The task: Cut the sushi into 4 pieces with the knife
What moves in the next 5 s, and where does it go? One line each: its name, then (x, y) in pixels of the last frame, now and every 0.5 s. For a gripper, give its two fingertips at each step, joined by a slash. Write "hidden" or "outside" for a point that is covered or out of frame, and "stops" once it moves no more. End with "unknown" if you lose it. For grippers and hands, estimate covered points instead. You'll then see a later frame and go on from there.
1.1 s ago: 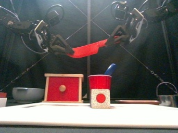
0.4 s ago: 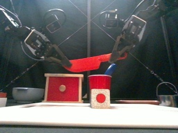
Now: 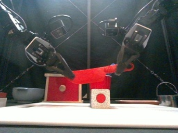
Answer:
red plastic knife: (97, 74) (100, 82) (102, 83) (103, 84) (103, 91) (105, 97) (104, 94) (101, 82) (101, 76) (102, 79) (105, 86)
left gripper: (74, 78)/(73, 77) (76, 83)/(75, 82) (77, 84)/(76, 82) (77, 85)/(76, 83) (76, 93)/(75, 91) (79, 99)/(78, 97) (79, 96)/(78, 94) (77, 86)/(76, 84) (75, 80)/(75, 78) (75, 82)/(75, 80) (77, 88)/(76, 85)
right gripper: (117, 75)/(117, 72) (122, 88)/(122, 85) (123, 89)/(123, 86) (125, 91)/(125, 88) (127, 98)/(126, 95) (129, 104)/(128, 101) (125, 100)/(125, 97) (120, 86)/(120, 83) (123, 80)/(122, 77) (125, 85)/(125, 82) (129, 95)/(128, 92)

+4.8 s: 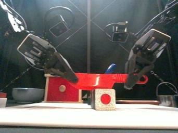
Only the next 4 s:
red plastic knife: (104, 81) (106, 94) (106, 88) (106, 82) (107, 75) (108, 77) (109, 88) (110, 93) (111, 97)
left gripper: (77, 82)/(77, 80) (76, 96)/(76, 93) (77, 90)/(77, 88) (78, 84)/(78, 82) (79, 79)/(79, 76) (78, 81)/(78, 78) (77, 90)/(77, 88) (78, 96)/(77, 93) (79, 99)/(78, 97)
right gripper: (128, 89)/(127, 86) (130, 103)/(129, 100) (130, 96)/(129, 93) (129, 88)/(128, 85) (128, 81)/(128, 78) (132, 84)/(131, 81) (135, 97)/(134, 93) (137, 103)/(135, 100) (139, 107)/(137, 104)

